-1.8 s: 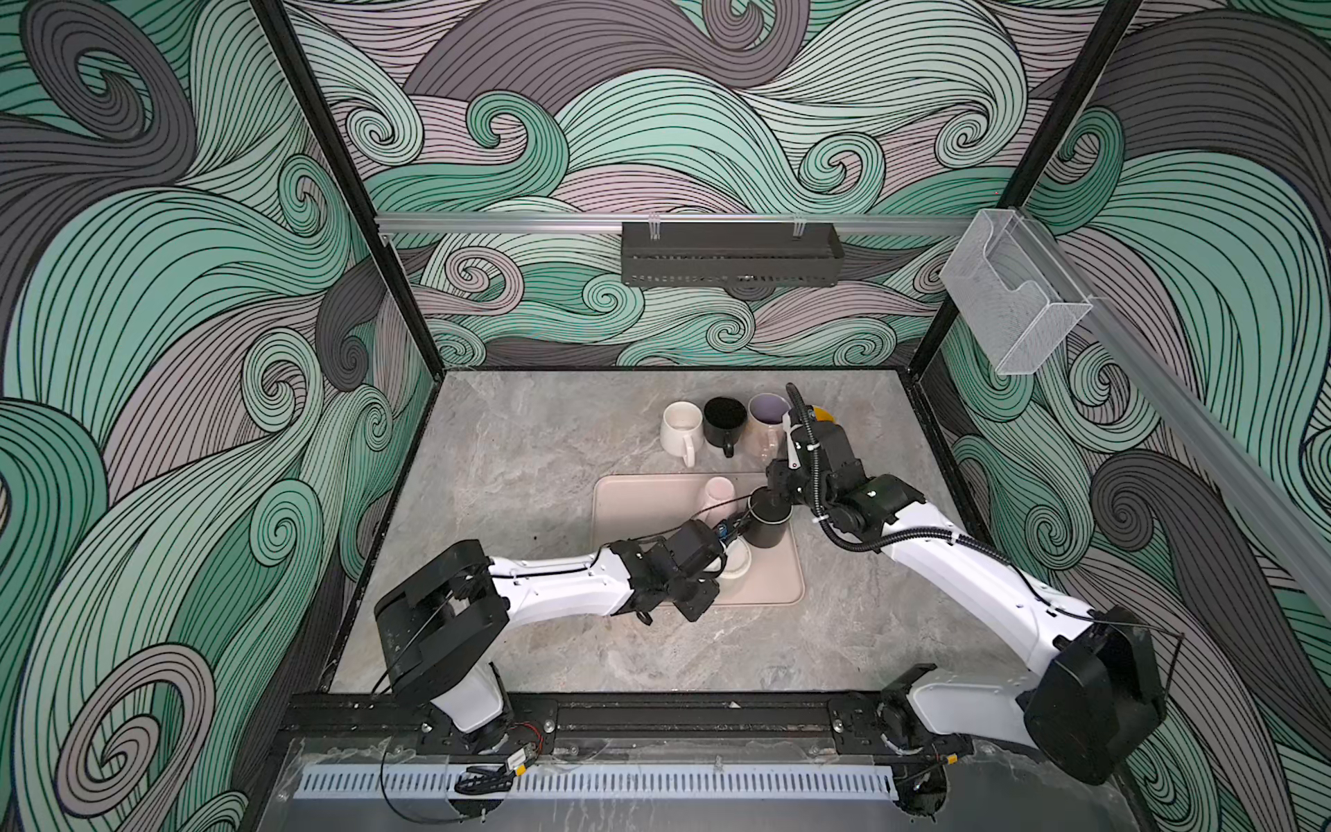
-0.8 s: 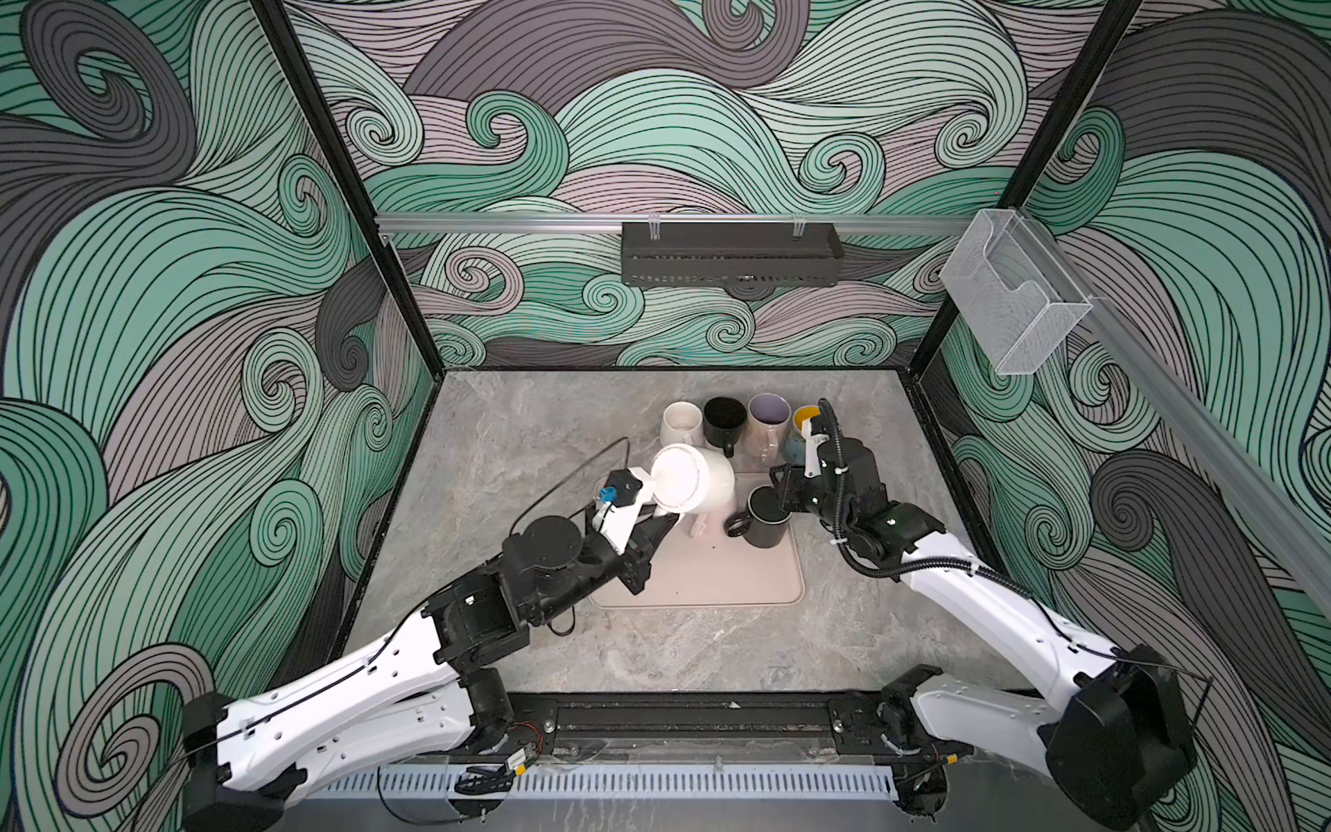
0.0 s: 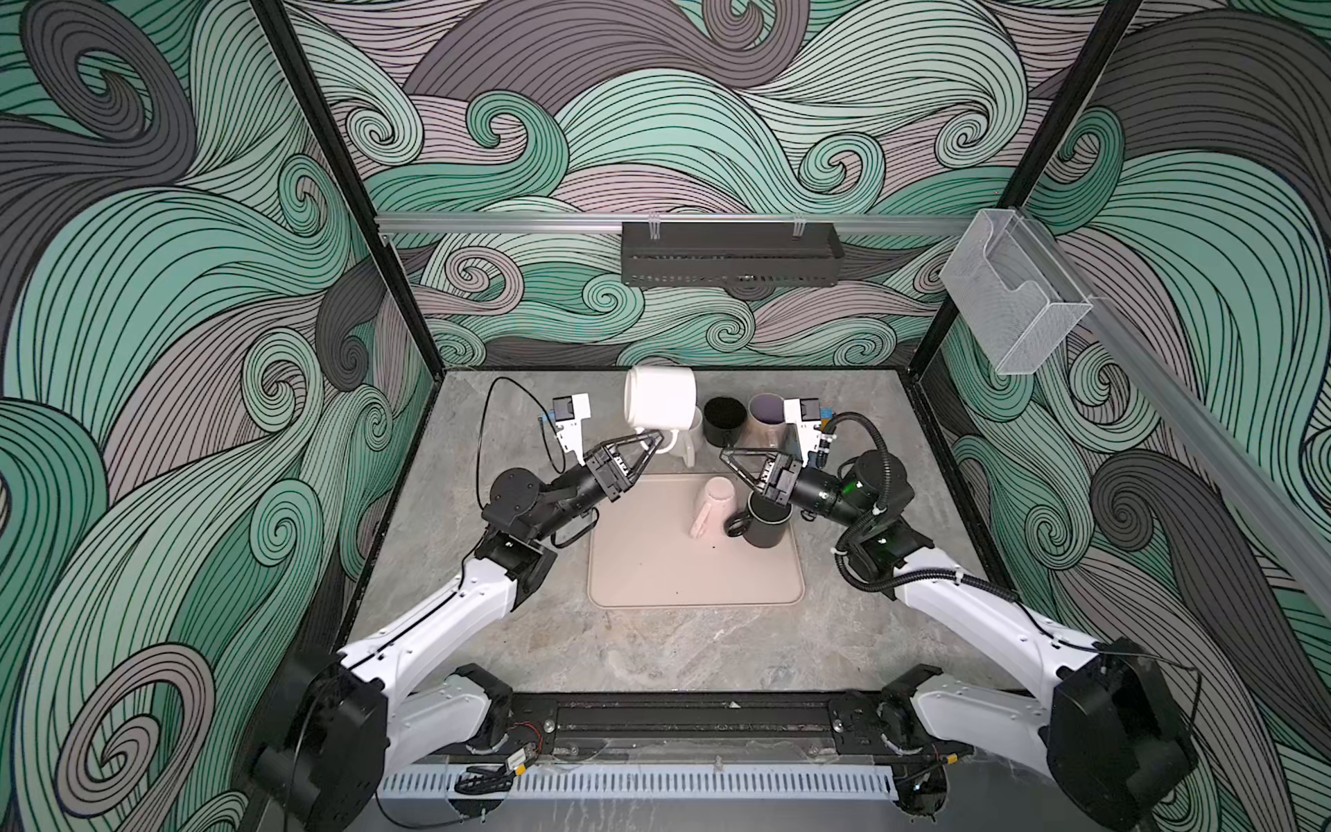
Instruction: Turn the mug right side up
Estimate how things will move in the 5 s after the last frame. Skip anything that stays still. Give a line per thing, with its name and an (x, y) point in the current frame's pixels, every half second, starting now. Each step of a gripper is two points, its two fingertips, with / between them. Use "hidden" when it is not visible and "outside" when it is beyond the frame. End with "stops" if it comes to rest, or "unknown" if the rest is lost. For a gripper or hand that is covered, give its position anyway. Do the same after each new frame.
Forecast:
white mug with red interior: (659, 401) (672, 395) (682, 404) (685, 406) (680, 406) (682, 410) (687, 407) (687, 403) (679, 397) (667, 391) (651, 408)
robot's left gripper: (658, 434)/(659, 435) (671, 429)/(671, 429) (679, 437)/(679, 438) (683, 441)/(684, 441) (681, 442)/(684, 444) (672, 443)/(674, 443) (677, 442)/(678, 443) (680, 442)/(680, 442) (675, 439)/(679, 439) (583, 464)/(625, 461) (577, 515)/(632, 520)
robot's right gripper: (720, 455)/(722, 454) (701, 457)/(702, 455) (690, 446)/(691, 445) (687, 441)/(687, 440) (686, 441)/(686, 442) (687, 447)/(687, 447) (689, 445)/(690, 445) (686, 443)/(687, 443) (682, 435)/(682, 435) (671, 427)/(673, 427) (661, 438)/(667, 437)

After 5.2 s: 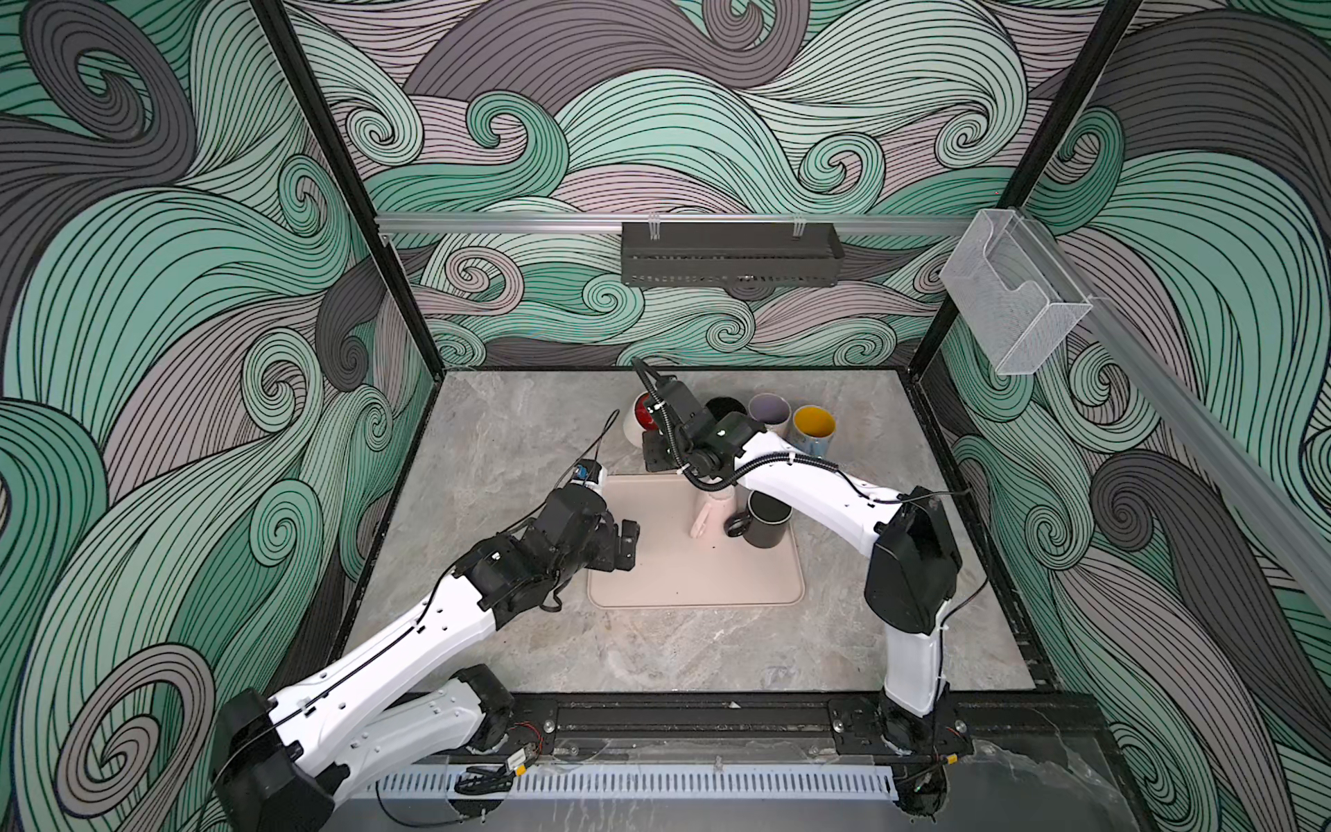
robot's left gripper: (583, 522)/(637, 530) (588, 533)/(640, 542) (595, 530)/(646, 540) (601, 529)/(651, 538) (603, 530)/(653, 539) (603, 530)/(653, 539) (601, 532)/(651, 541) (600, 533)/(650, 541) (600, 535)/(650, 543) (622, 538)/(666, 553) (658, 522)/(696, 540)
robot's right gripper: (655, 446)/(661, 445) (644, 442)/(650, 441) (647, 448)/(652, 447) (645, 449)/(650, 448) (646, 453)/(651, 452) (645, 453)/(651, 452) (643, 448)/(653, 447) (639, 450)/(651, 448) (646, 440)/(660, 438) (687, 449)/(705, 445) (736, 454)/(755, 451)

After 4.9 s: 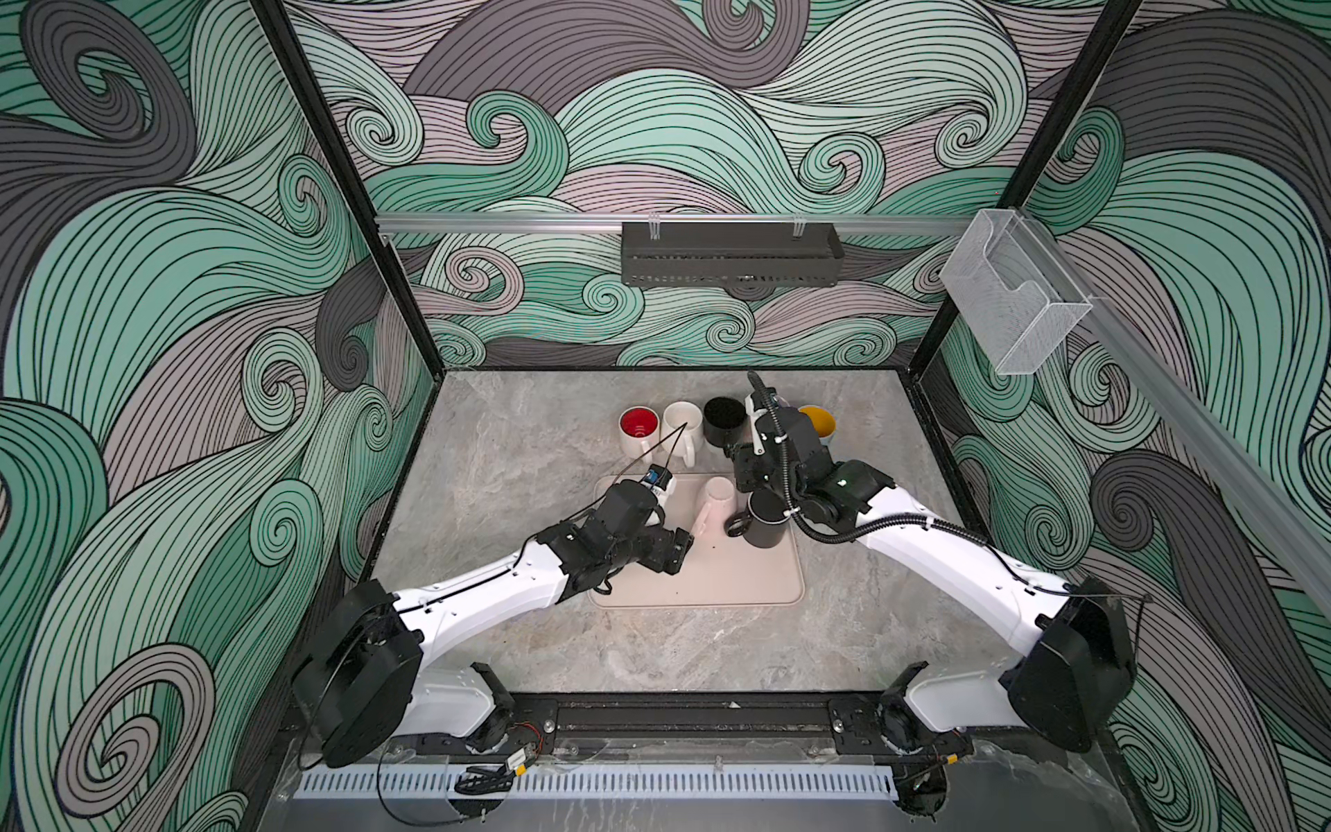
pink mug: (713, 505) (713, 505) (715, 503) (715, 503) (714, 503) (713, 503) (708, 497) (684, 462) (665, 441) (649, 426) (655, 445)
robot's left gripper: (651, 523)/(692, 542) (679, 516)/(711, 533) (695, 514)/(715, 526) (695, 516)/(710, 524) (696, 516)/(706, 522) (700, 516)/(706, 520) (692, 518)/(698, 521) (671, 490)/(678, 493) (640, 445)/(644, 445) (661, 433)/(661, 433) (681, 472)/(682, 472)
robot's right gripper: (731, 454)/(750, 451) (746, 459)/(765, 457) (754, 460)/(772, 458) (756, 460)/(774, 458) (756, 464)/(774, 462) (756, 463)/(774, 462) (754, 460)/(772, 459) (751, 464)/(768, 464) (735, 476)/(748, 477) (711, 465)/(718, 466) (713, 473)/(722, 475)

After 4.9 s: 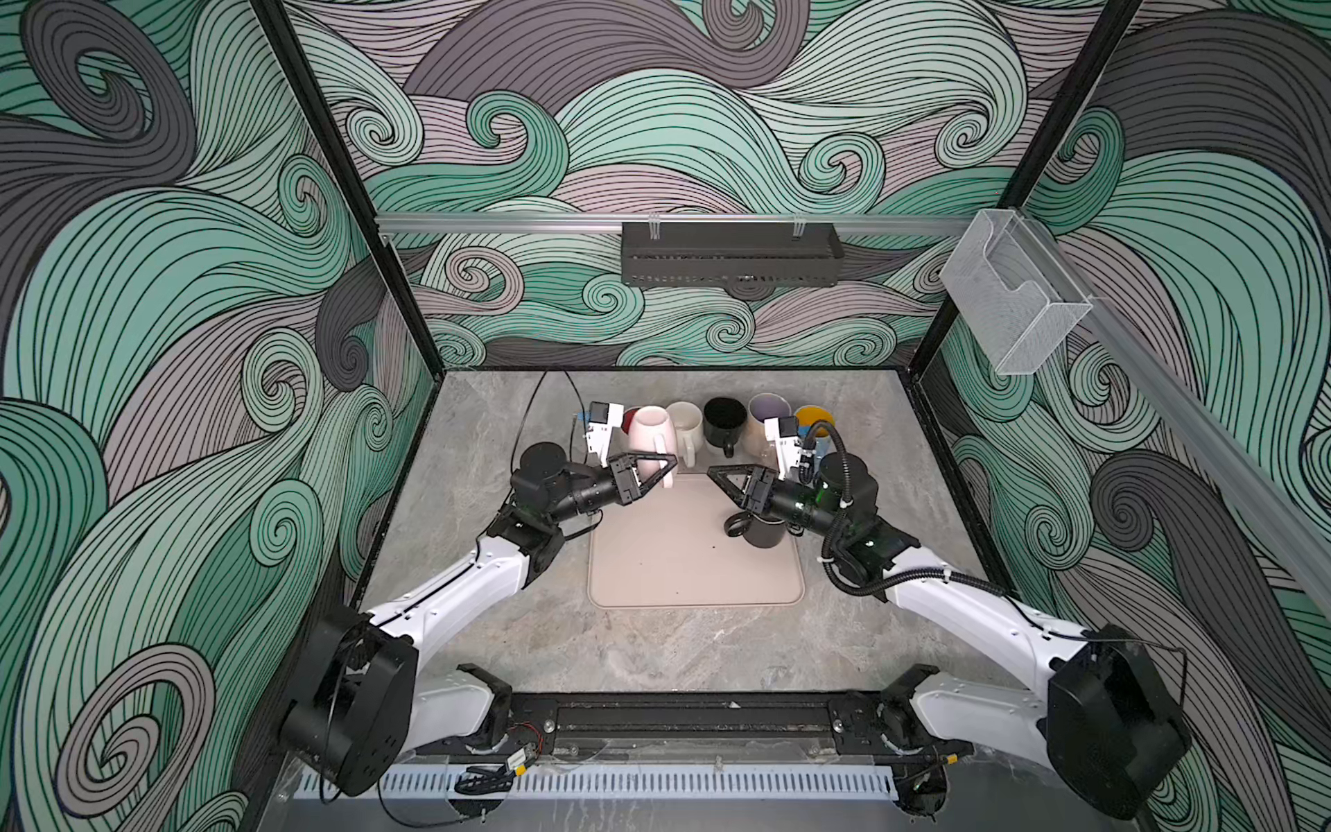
pink mug: (653, 441) (664, 460) (675, 478) (684, 493) (682, 495) (682, 495) (682, 495) hidden hidden hidden hidden
robot's left gripper: (674, 461)/(675, 461) (694, 505)/(696, 505) (701, 510)/(702, 510) (699, 512)/(704, 513) (684, 517)/(699, 520) (656, 515)/(690, 524) (620, 492)/(671, 498) (649, 500)/(697, 512) (645, 505)/(688, 518) (649, 506)/(678, 514) (658, 509)/(679, 515)
robot's right gripper: (709, 471)/(718, 473) (726, 476)/(737, 477) (728, 481)/(740, 481) (727, 482)/(740, 482) (727, 483)/(739, 483) (729, 483)/(742, 483) (741, 481)/(757, 482) (755, 482)/(772, 484) stops

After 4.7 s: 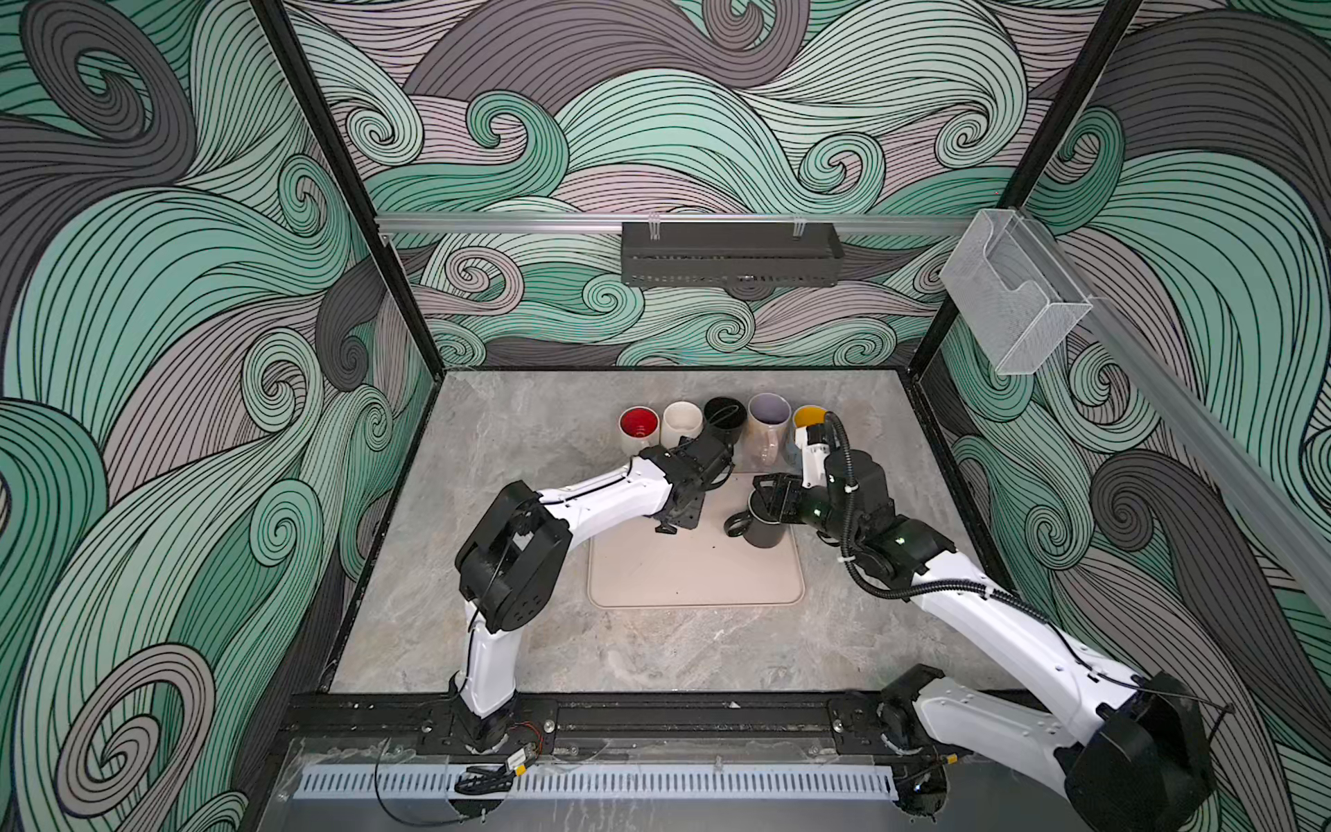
pink mug: hidden hidden hidden hidden (663, 453) (636, 416) (657, 404) stops
robot's left gripper: (656, 505)/(681, 512) (662, 507)/(681, 512) (666, 508)/(678, 511) (663, 509)/(669, 510) (645, 479)/(652, 480) (641, 449)/(647, 449) (671, 438)/(673, 438) (677, 438)/(678, 438) (677, 439)/(678, 439) (677, 439)/(678, 439) (662, 440)/(665, 439)
robot's right gripper: (755, 481)/(772, 482) (754, 481)/(771, 483) (753, 480)/(770, 482) (755, 480)/(772, 482) (752, 478)/(766, 479) (729, 477)/(738, 477) (719, 457)/(720, 455) (700, 450)/(699, 446) (687, 445)/(688, 442) stops

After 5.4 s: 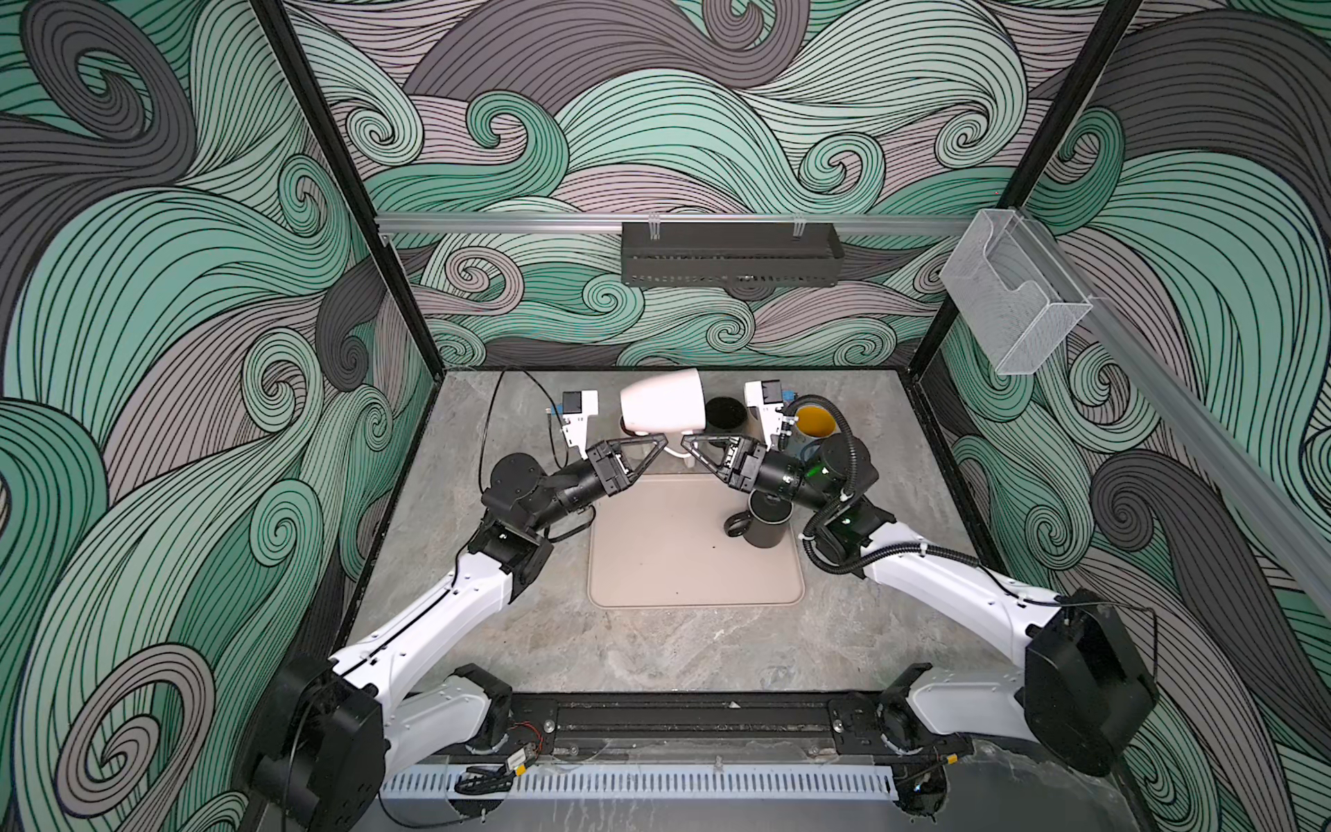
pink mug: (663, 406) (661, 399) (663, 401) (648, 393) (628, 395) (614, 406) (604, 417) (599, 423) stops
robot's left gripper: (662, 439)/(663, 439) (664, 436)/(665, 435) (668, 437)/(668, 436) (616, 453)/(646, 442) (539, 515)/(592, 500) (552, 558)/(604, 553) (567, 557)/(615, 552) (575, 556)/(622, 551) (575, 559)/(621, 554) stops
robot's right gripper: (681, 442)/(681, 442) (680, 436)/(680, 436) (672, 435)/(673, 435) (661, 431)/(663, 431) (630, 419)/(636, 419) (617, 422)/(623, 421) (613, 438)/(619, 436) (607, 441)/(613, 438) (609, 449)/(614, 447) stops

